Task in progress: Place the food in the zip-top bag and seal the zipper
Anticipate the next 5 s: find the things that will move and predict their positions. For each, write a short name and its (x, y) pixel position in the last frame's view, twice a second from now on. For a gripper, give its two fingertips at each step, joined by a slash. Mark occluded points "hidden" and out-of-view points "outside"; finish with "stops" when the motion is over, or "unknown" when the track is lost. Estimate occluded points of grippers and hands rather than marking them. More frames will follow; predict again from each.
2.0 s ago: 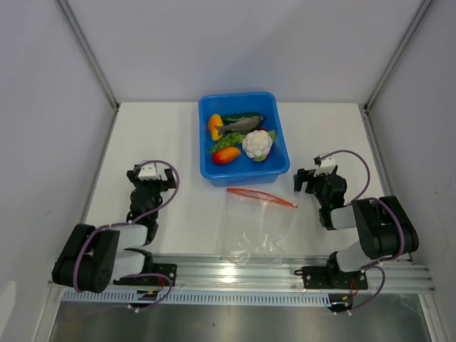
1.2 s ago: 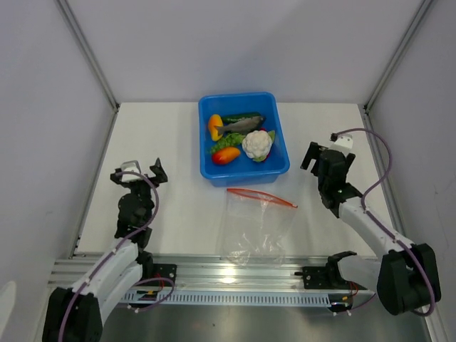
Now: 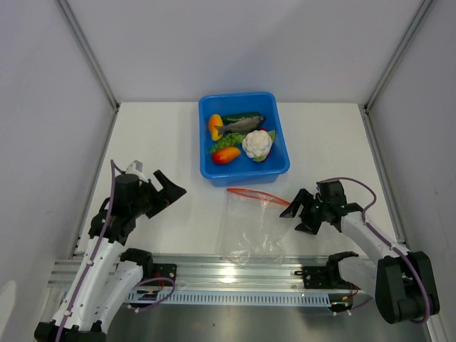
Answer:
clear zip-top bag with orange zipper: (256, 226) (253, 227) (251, 236) (240, 237) (233, 233) (232, 236) (234, 235) (219, 226) (193, 216) (174, 209) (173, 206)
robot's left gripper: (167, 203)/(184, 190) (172, 205)/(187, 193) (174, 206)/(188, 192) (186, 211)/(195, 191) (193, 224)/(201, 200) (195, 221)/(205, 198) (201, 217)/(205, 209) (204, 205)/(204, 205) (183, 196)/(183, 196) (167, 189)/(167, 189) (165, 192)/(165, 192)
robot's right gripper: (281, 215)/(294, 227) (283, 219)/(284, 219) (276, 214)/(276, 214) (249, 216)/(249, 216) (242, 212)/(242, 212) (238, 216)/(238, 216) (238, 215)/(238, 215) (231, 218)/(238, 207) (224, 200)/(236, 186) (226, 145)/(243, 146) (230, 114)/(243, 125)

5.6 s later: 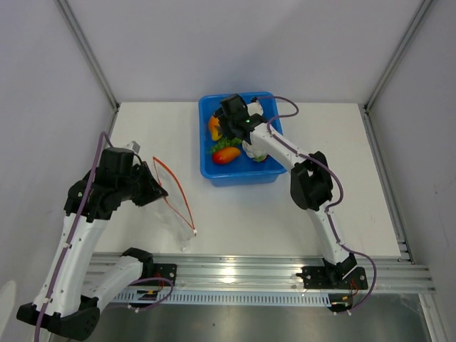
clear zip-top bag with orange zipper: (172, 203) (173, 203) (174, 203) (177, 203) (180, 202) (179, 205) (173, 210) (170, 213) (171, 215) (172, 216) (176, 215)
grey toy fish: hidden hidden hidden (244, 123) (244, 114) (237, 131) (223, 176) (213, 200) (203, 199) (194, 198) (193, 196)
robot's left gripper: (166, 193)/(166, 193) (167, 194)/(167, 194) (169, 195)/(169, 195) (171, 194)/(171, 194) (175, 192)/(175, 192) (177, 190)/(177, 190) (176, 192)/(176, 192) (176, 194)/(176, 194) (176, 197)/(176, 197) (181, 200)/(181, 200) (186, 198)/(186, 198)
robot's right gripper: (217, 115)/(225, 129) (221, 122)/(228, 136) (220, 121)/(227, 134) (227, 127)/(228, 128) (232, 134)/(232, 134) (229, 135)/(229, 135) (225, 198)/(225, 198) (224, 219)/(224, 219) (213, 220)/(213, 220) (201, 213)/(201, 213) (200, 210)/(200, 210)

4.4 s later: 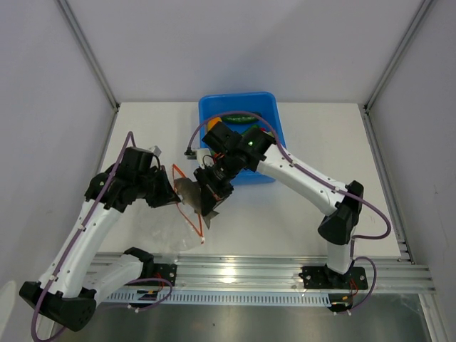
clear zip-top bag with orange zipper: (172, 216) (175, 215) (178, 214) (179, 214) (176, 215) (173, 216) (173, 215) (168, 216) (162, 216) (158, 217) (156, 218)
robot's left gripper: (179, 200)/(179, 200) (185, 199)/(185, 199) (186, 198)/(186, 198) (185, 201)/(185, 201) (187, 204)/(187, 204) (188, 206)/(188, 206) (193, 209)/(193, 209) (194, 210)/(194, 210) (194, 215)/(194, 215) (193, 218)/(193, 218) (195, 221)/(195, 221)
robot's right gripper: (204, 214)/(204, 214) (199, 209)/(199, 209) (200, 210)/(200, 210) (199, 203)/(199, 203) (200, 215)/(200, 215) (202, 208)/(202, 208) (208, 212)/(208, 212) (206, 205)/(206, 205) stops

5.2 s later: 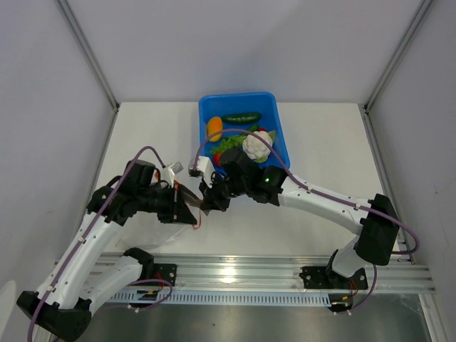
clear zip-top bag with orange zipper: (155, 218) (169, 213) (181, 214) (180, 231) (179, 226) (174, 231) (182, 238) (182, 242) (182, 242) (181, 241) (178, 240)
grey toy fish: (189, 197) (188, 192) (188, 191) (196, 208) (199, 210) (204, 218) (213, 220) (226, 229) (236, 243) (233, 243) (228, 242)
robot's right gripper: (201, 207)/(201, 207) (191, 209)/(191, 209) (188, 206)/(188, 206) (195, 217)/(195, 217) (203, 227)/(203, 226) (202, 232)/(206, 223) (208, 223)/(215, 215) (229, 199)/(243, 193) (230, 223)/(241, 216) (236, 244)/(248, 237) (222, 243)/(227, 240)

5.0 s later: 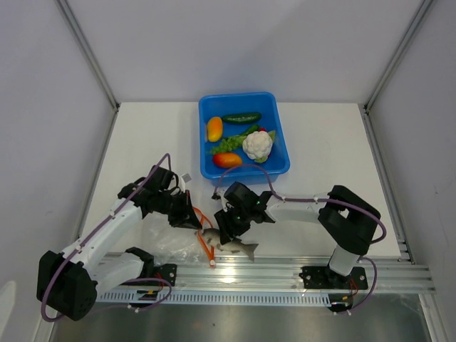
clear zip-top bag with orange zipper: (178, 240) (178, 240) (175, 232) (175, 231) (174, 231) (185, 237) (185, 235) (185, 235) (191, 232) (198, 227) (207, 218)
grey toy fish: (228, 242) (229, 241) (221, 227) (210, 227) (210, 229) (221, 241) (222, 240) (222, 240) (222, 237) (220, 234) (215, 228)
robot's left gripper: (201, 227)/(201, 227) (201, 228)/(201, 228) (202, 224)/(202, 224) (203, 223)/(203, 223) (205, 223)/(205, 223) (208, 222)/(208, 222) (210, 221)/(210, 221) (210, 221)/(210, 221) (209, 221)/(209, 221) (208, 222)/(208, 222) (205, 224)/(205, 224)
robot's right gripper: (223, 242)/(230, 237) (228, 241)/(228, 240) (218, 226)/(218, 226) (206, 225)/(206, 225) (193, 216)/(200, 215) (211, 215)/(220, 212) (230, 227)/(238, 225) (218, 225)/(223, 222) (212, 222)/(212, 221) (216, 203)/(216, 203) (218, 203)/(218, 203)

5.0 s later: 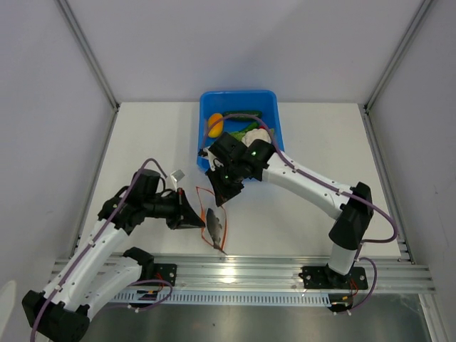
clear zip-top bag with orange zipper: (207, 218) (209, 207) (208, 214) (207, 219) (204, 221) (202, 218) (199, 212) (189, 215) (192, 212) (195, 211) (196, 213)
grey toy fish: (214, 228) (212, 222) (208, 232) (203, 239) (201, 236) (203, 229) (202, 225) (191, 232) stops
robot's left gripper: (205, 225)/(205, 225) (201, 221)/(201, 221) (198, 216)/(198, 216) (196, 208)/(196, 208) (194, 212)/(195, 212) (188, 205)/(197, 200) (187, 203)/(187, 203) (186, 195)/(186, 195) (192, 191)/(192, 191) (199, 190)/(199, 190) (203, 194)/(203, 194)
robot's right gripper: (218, 204)/(218, 204) (211, 188)/(211, 188) (208, 193)/(208, 193) (211, 198)/(211, 198) (213, 200)/(213, 200) (202, 192)/(202, 192) (206, 191)/(206, 191) (209, 183)/(219, 178) (230, 133)/(253, 129) (252, 137)/(274, 137) (249, 136)/(270, 136)

